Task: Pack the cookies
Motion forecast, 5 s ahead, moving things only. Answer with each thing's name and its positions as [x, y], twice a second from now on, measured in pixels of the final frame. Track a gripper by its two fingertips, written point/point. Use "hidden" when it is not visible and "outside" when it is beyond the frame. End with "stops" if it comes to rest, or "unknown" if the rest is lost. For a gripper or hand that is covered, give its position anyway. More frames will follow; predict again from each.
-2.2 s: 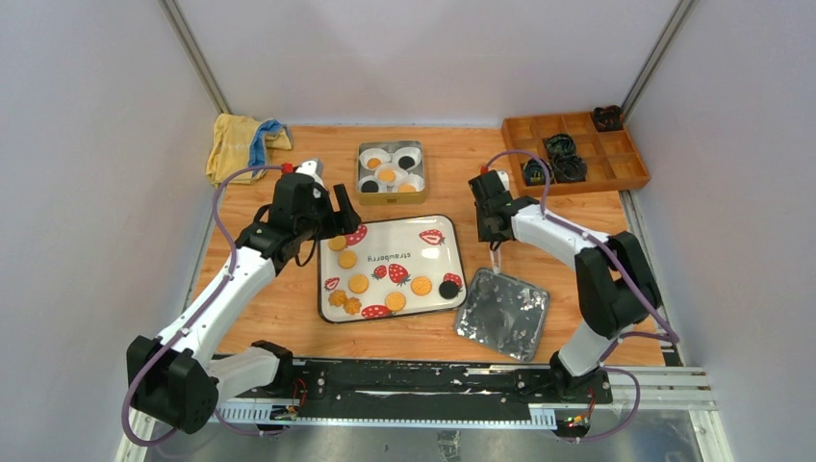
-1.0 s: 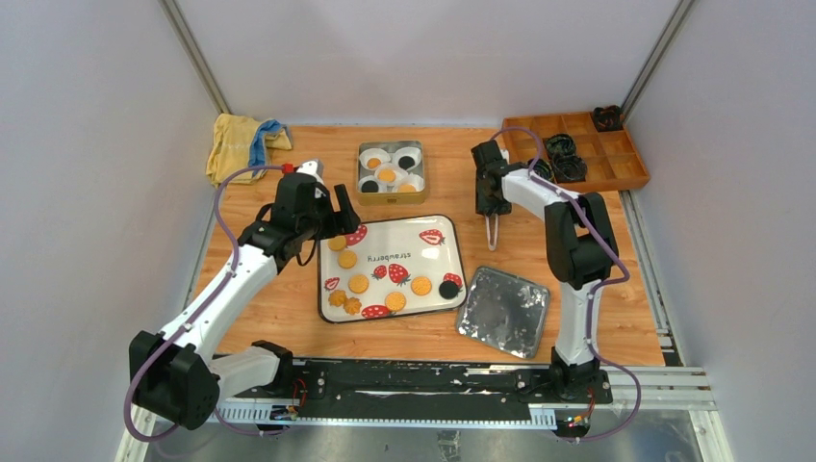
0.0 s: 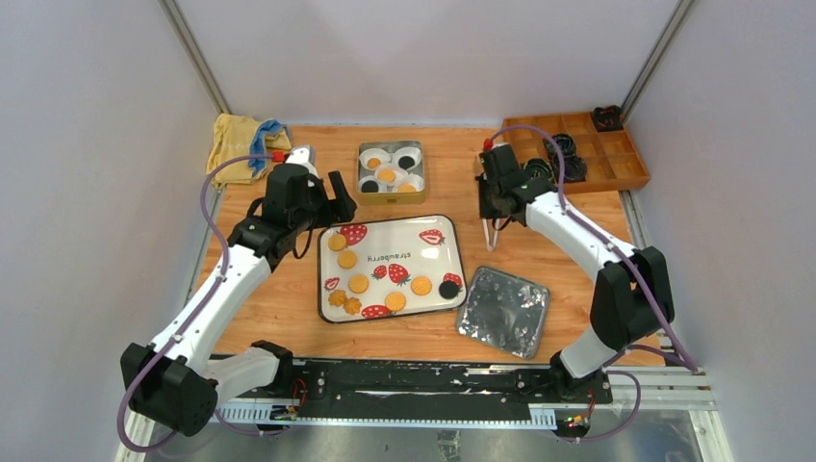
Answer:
strawberry-print tray with cookies: [391, 268] [390, 268] [362, 273] [347, 278] [342, 280] [342, 279] [333, 276] [307, 268] [291, 267] [274, 269] [269, 272]
robot's left gripper: [322, 209]/[355, 203] [320, 211]/[353, 205] [319, 212]/[352, 206] [314, 214]/[348, 208] [360, 225]/[369, 225] [419, 284]/[420, 285] [411, 297]/[412, 298] [381, 268]/[382, 268] [367, 258]/[368, 258] [346, 257]/[347, 257] [352, 258]/[358, 257]
robot's right gripper: [486, 211]/[486, 211] [469, 253]/[469, 253] [441, 277]/[441, 277] [399, 278]/[399, 278] [439, 252]/[439, 252] [497, 218]/[497, 218] [498, 225]/[498, 225] [491, 227]/[491, 227] [475, 227]/[475, 227] [438, 202]/[440, 201] [423, 181]/[433, 179]

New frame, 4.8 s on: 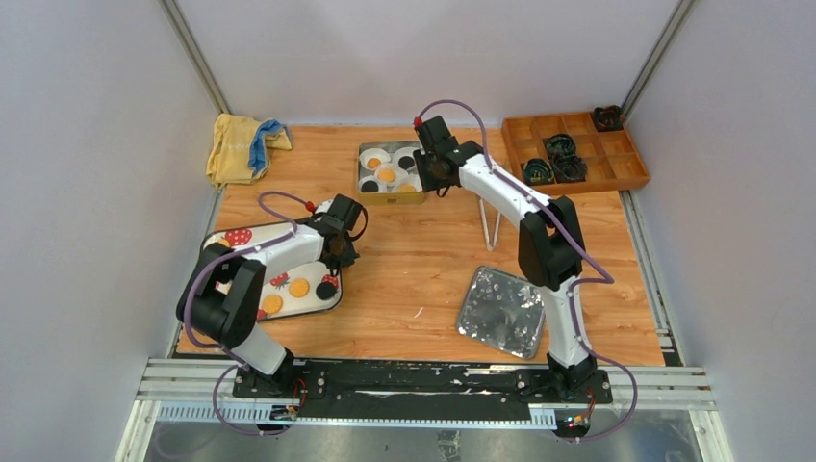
square tin with cookies in paper cups: [390, 172] [390, 172] [392, 180] [401, 213] [403, 248] [398, 275] [396, 280] [407, 276] [413, 274] stops
yellow bear-print lid with silver underside: [502, 313] [502, 313] [502, 313] [502, 313] [502, 313] [502, 313] [502, 313] [502, 313] [502, 313] [500, 307] [488, 284]
robot's left gripper: [345, 263]/[347, 263] [354, 247]/[361, 245] [352, 244]/[359, 242] [350, 233]/[358, 232] [351, 233]/[359, 232] [344, 252]/[345, 252] [338, 293]/[339, 293] [357, 285]/[358, 285] [360, 258]/[361, 258] [355, 247]/[356, 247] [355, 249]/[355, 249]
robot's right gripper: [427, 187]/[436, 184] [418, 184]/[426, 182] [425, 185]/[425, 185] [441, 209]/[441, 209] [441, 273]/[442, 273] [445, 267]/[452, 265] [482, 253]/[493, 251] [506, 291]/[522, 291] [534, 315]/[548, 320] [535, 333]/[540, 335] [539, 309]/[539, 309]

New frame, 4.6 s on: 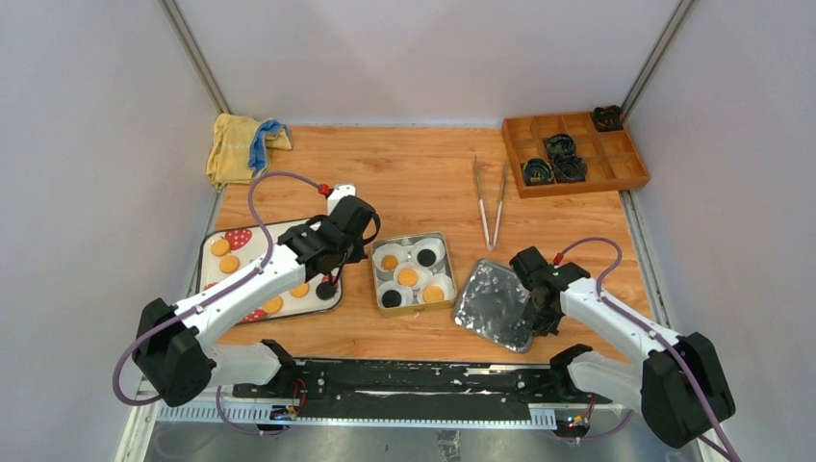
yellow bear-print lid with silver underside: [500, 305] [485, 279] [471, 253] [459, 229] [460, 216] [451, 214] [439, 214] [428, 213] [428, 212] [435, 186] [437, 190]
robot's left gripper: [355, 248]/[355, 248] [358, 247]/[359, 247] [385, 222]/[394, 222] [406, 215]/[418, 215] [396, 219]/[408, 218] [390, 218]/[402, 217] [392, 215]/[404, 214] [399, 210]/[404, 209] [402, 206]/[405, 206] [411, 165]/[415, 164] [414, 183]/[417, 182]
robot's right gripper: [537, 331]/[537, 331] [539, 297]/[539, 297] [534, 269]/[534, 269] [500, 242]/[500, 242] [499, 230]/[499, 230] [497, 226]/[497, 226] [481, 226]/[481, 226] [469, 227]/[469, 227] [467, 217]/[483, 217] [445, 232]/[463, 220] [440, 231]/[456, 217]

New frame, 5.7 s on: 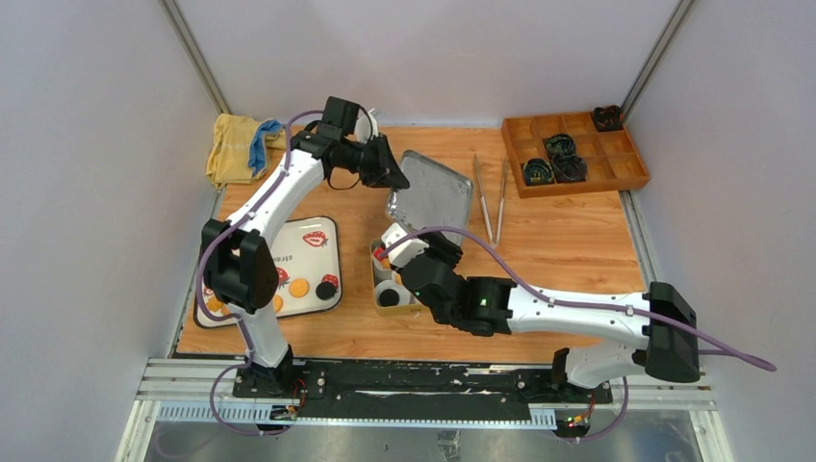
yellow bear-print lid with silver underside: [430, 197] [429, 195] [426, 195] [439, 188] [441, 173] [418, 202] [416, 231] [417, 252] [419, 274] [425, 281] [430, 285]
robot's left gripper: [406, 185]/[409, 184] [404, 186]/[407, 184] [400, 187]/[411, 181] [386, 165]/[406, 152] [376, 182]/[394, 171] [369, 178]/[386, 173] [357, 216]/[375, 212] [353, 230]/[371, 225] [352, 233]/[371, 229] [337, 252]/[360, 246] [334, 271]/[358, 263]
robot's right gripper: [421, 245]/[436, 231] [426, 232]/[439, 222] [432, 226]/[433, 225] [451, 220]/[452, 219] [452, 197]/[452, 197] [440, 214]/[440, 214] [443, 254]/[443, 254] [444, 270]/[444, 270] [451, 282]/[461, 289] [461, 277]/[473, 282] [463, 276]/[468, 278]

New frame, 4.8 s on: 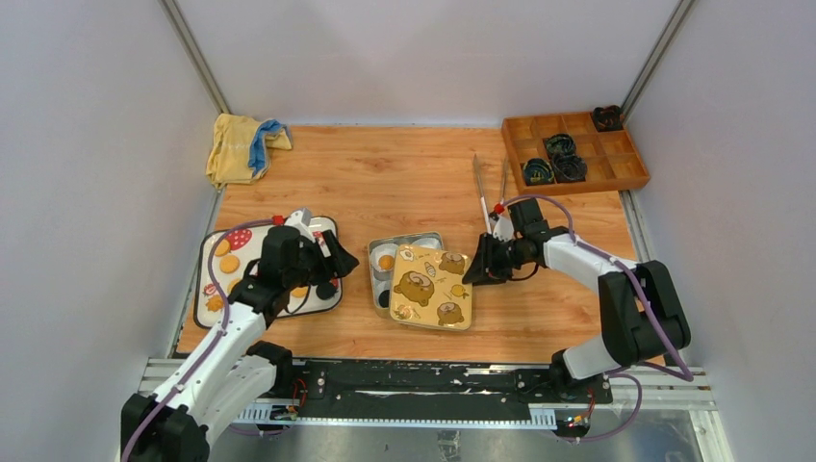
yellow bear-print lid with silver underside: [431, 287] [429, 282] [419, 274] [411, 270] stops
robot's left gripper: [334, 267]/[357, 260] [337, 274]/[361, 267] [345, 279]/[352, 276] [358, 283]/[363, 281] [363, 274]/[368, 272] [343, 260]/[347, 259] [367, 266]/[371, 265] [378, 269]/[383, 269] [398, 273]/[401, 274] [412, 268]/[415, 269] [415, 265]/[418, 265]
robot's right gripper: [464, 280]/[470, 283] [460, 265]/[464, 267] [449, 254]/[452, 256] [442, 252]/[445, 253] [439, 250]/[441, 251] [440, 254]/[443, 255] [440, 255]/[443, 256] [440, 255]/[443, 256] [440, 255]/[442, 256] [450, 248]/[459, 249] [480, 234]/[492, 234]

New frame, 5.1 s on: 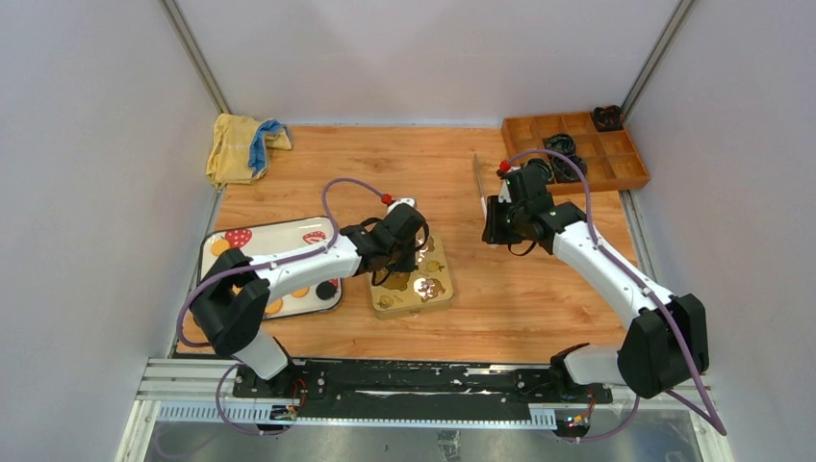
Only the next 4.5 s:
square tin with cookies in paper cups: [409, 276] [409, 276] [409, 276] [417, 269] [423, 263] stops
yellow bear-print lid with silver underside: [409, 271] [409, 271] [409, 271] [417, 265] [423, 259] stops
robot's left gripper: [410, 264]/[413, 264] [368, 243]/[374, 243] [347, 283]/[350, 283] [370, 275]/[372, 275] [375, 249]/[377, 249] [364, 247]/[367, 247] [329, 207]/[339, 204] [305, 215]/[330, 209] [300, 223]/[333, 217] [292, 224]/[326, 217]
robot's right gripper: [484, 237]/[492, 237] [486, 244]/[486, 244] [476, 264]/[476, 264] [459, 274]/[459, 274] [461, 271]/[461, 271] [473, 243]/[474, 243] [463, 196]/[468, 195] [378, 235]/[384, 233] [347, 254]/[358, 251] [333, 280]/[342, 277]

